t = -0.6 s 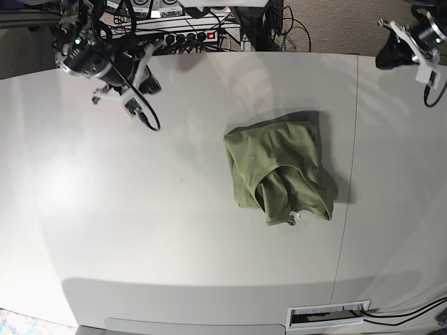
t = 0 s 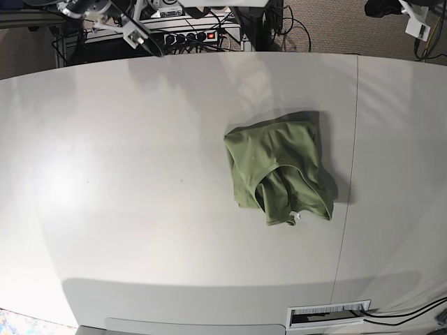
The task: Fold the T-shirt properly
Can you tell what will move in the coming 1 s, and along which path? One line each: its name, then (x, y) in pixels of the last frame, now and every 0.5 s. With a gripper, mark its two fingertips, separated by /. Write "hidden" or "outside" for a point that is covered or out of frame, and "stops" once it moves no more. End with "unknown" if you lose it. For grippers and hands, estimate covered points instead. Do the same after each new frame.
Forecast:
robot's left gripper: (368, 15)/(368, 14) outside outside
robot's right gripper: (149, 4)/(148, 4) outside outside

